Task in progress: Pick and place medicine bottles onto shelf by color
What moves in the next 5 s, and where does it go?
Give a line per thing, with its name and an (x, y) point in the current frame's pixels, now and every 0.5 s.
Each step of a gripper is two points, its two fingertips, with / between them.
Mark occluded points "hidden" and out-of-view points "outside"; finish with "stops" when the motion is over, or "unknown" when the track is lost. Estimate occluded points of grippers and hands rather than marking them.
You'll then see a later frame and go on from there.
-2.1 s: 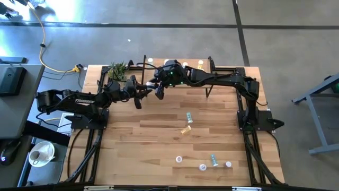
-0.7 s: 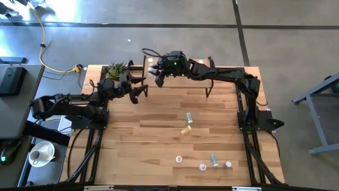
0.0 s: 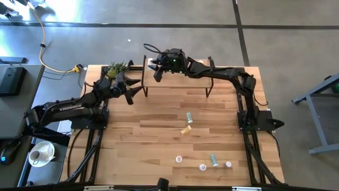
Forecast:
green medicine bottle: (151, 66) (150, 72) stops
robot's left gripper: (141, 81)/(143, 86) (141, 82)/(143, 88) (141, 82)/(143, 88) (141, 82)/(143, 88) (141, 82)/(143, 88) (141, 82)/(143, 88) (142, 85)/(143, 90) (144, 91)/(145, 97) (145, 96)/(145, 103) (146, 100)/(145, 107) (146, 100)/(145, 107)
robot's right gripper: (148, 66)/(150, 63) (149, 72)/(150, 69) (149, 73)/(150, 70) (149, 73)/(150, 69) (148, 73)/(150, 68) (149, 72)/(151, 67) (153, 80)/(154, 74) (167, 100)/(167, 95) (177, 118)/(177, 112) (186, 129)/(186, 123) (189, 143)/(188, 136)

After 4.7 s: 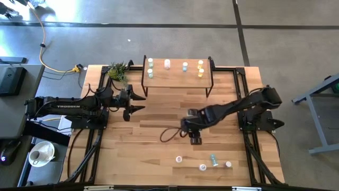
pink medicine bottle: (179, 159) (179, 159) (179, 159) (179, 159) (179, 159) (179, 159) (173, 153) (163, 133) (159, 110) (160, 90) (165, 81)
robot's right gripper: (188, 134)/(188, 128) (187, 148)/(186, 142) (183, 154)/(182, 145) (181, 161)/(179, 152) (180, 163)/(178, 155) (180, 163)/(178, 157) (175, 158)/(174, 153) (163, 137)/(162, 132) (157, 110)/(158, 105) (157, 93)/(158, 88) (166, 82)/(168, 78)

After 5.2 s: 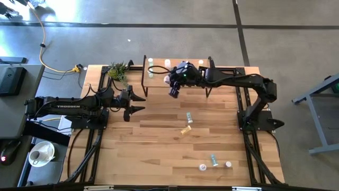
pink medicine bottle: (167, 81) (168, 71) (166, 72) (167, 73) stops
robot's left gripper: (146, 101)/(145, 107) (146, 101)/(146, 107) (146, 99)/(146, 105) (146, 99)/(146, 105) (146, 99)/(146, 105) (146, 99)/(146, 105) (146, 99)/(146, 105) (146, 99)/(146, 105) (146, 99)/(146, 105) (146, 101)/(146, 107) (154, 103)/(154, 110)
robot's right gripper: (166, 81)/(168, 77) (167, 69)/(170, 66) (166, 71)/(168, 68) (166, 75)/(168, 72) (166, 74)/(169, 71) (165, 75)/(169, 70) (167, 74)/(171, 69) (176, 95)/(178, 88) (187, 108)/(189, 100) (197, 108)/(200, 101) (200, 107)/(204, 100)

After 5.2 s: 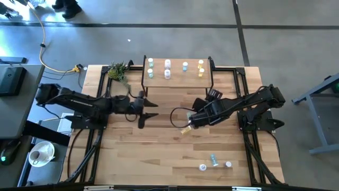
robot's left gripper: (158, 106)/(158, 114) (169, 115)/(169, 123) (177, 123)/(178, 130) (183, 128)/(183, 135) (184, 128)/(185, 135) (183, 126)/(184, 133) (183, 126)/(184, 132) (183, 128)/(184, 132) (184, 130)/(184, 133) (183, 122)/(182, 125) (167, 118)/(166, 121)
robot's right gripper: (202, 107)/(206, 100) (202, 106)/(206, 99) (202, 105)/(206, 99) (202, 105)/(206, 99) (202, 105)/(206, 99) (202, 105)/(206, 99) (202, 105)/(206, 99) (202, 105)/(206, 98) (205, 103)/(209, 96) (197, 107)/(201, 99) (184, 108)/(187, 100)

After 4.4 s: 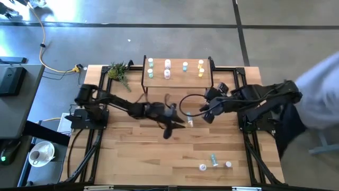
yellow medicine bottle: hidden hidden hidden (165, 116) (165, 116) (165, 115) (166, 115) (166, 114) (166, 114) (167, 113) (171, 110)
robot's left gripper: (185, 124)/(185, 127) (169, 118)/(169, 121) (165, 117)/(164, 120) (165, 117)/(164, 120) (165, 117)/(164, 120) (165, 116)/(164, 120) (166, 115)/(165, 118) (166, 115)/(165, 118) (166, 115)/(165, 118) (166, 114)/(165, 118) (166, 109)/(164, 118)
robot's right gripper: (200, 105)/(204, 98) (187, 108)/(190, 99) (174, 110)/(176, 101) (168, 120)/(169, 109) (166, 121)/(166, 111) (166, 118)/(166, 112) (167, 117)/(167, 112) (168, 117)/(168, 111) (168, 116)/(168, 112) (168, 115)/(168, 111) (172, 114)/(173, 110)

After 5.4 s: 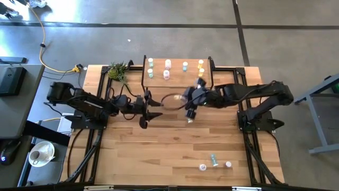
yellow medicine bottle: (180, 98) (200, 70) (202, 73) (202, 77) hidden hidden hidden hidden hidden hidden (203, 80)
robot's right gripper: (181, 99)/(183, 95) (198, 74)/(201, 71) (203, 77)/(206, 75) (203, 82)/(206, 79) (202, 82)/(205, 80) (202, 82)/(205, 80) (201, 81)/(206, 78) (201, 79)/(206, 75) (200, 81)/(205, 77) (192, 95)/(196, 90) (199, 119)/(202, 114)

